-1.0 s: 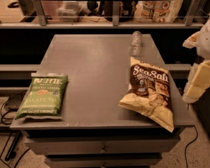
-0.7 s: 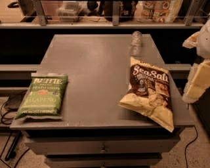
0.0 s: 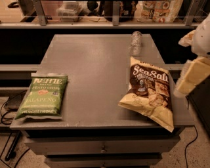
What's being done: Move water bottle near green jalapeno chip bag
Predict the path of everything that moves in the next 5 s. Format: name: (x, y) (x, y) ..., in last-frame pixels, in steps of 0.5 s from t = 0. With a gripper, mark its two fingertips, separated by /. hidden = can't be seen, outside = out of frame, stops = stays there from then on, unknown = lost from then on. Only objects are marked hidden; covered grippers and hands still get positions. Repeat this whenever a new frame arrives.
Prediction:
robot gripper with yellow fingers: (178, 94)/(180, 43) (167, 84)/(176, 39) (156, 73)/(171, 35) (144, 63)/(166, 32) (132, 55)/(158, 32) (128, 47)/(153, 31) (126, 44)/(151, 31) (126, 43)/(150, 32) (126, 43)/(150, 33) (127, 43)/(147, 35) (126, 46)/(142, 38)

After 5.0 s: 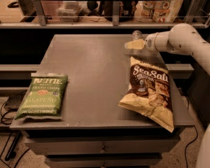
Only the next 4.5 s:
clear plastic water bottle: (136, 42) (133, 39) (129, 36) (123, 31) (118, 29) (111, 32) (96, 43) (80, 58) (71, 69) (68, 73)
green jalapeno chip bag: (44, 97) (44, 97) (44, 97) (44, 97) (44, 97) (44, 97) (44, 97) (44, 97) (44, 97) (41, 100)
robot gripper with yellow fingers: (126, 46)/(142, 38) (127, 45)/(138, 37) (127, 45)/(134, 37) (124, 40)/(131, 33) (122, 38)/(127, 31) (116, 41)/(120, 33) (103, 53)/(107, 42) (90, 67)/(93, 55) (83, 77)/(86, 65) (81, 81)/(84, 69)

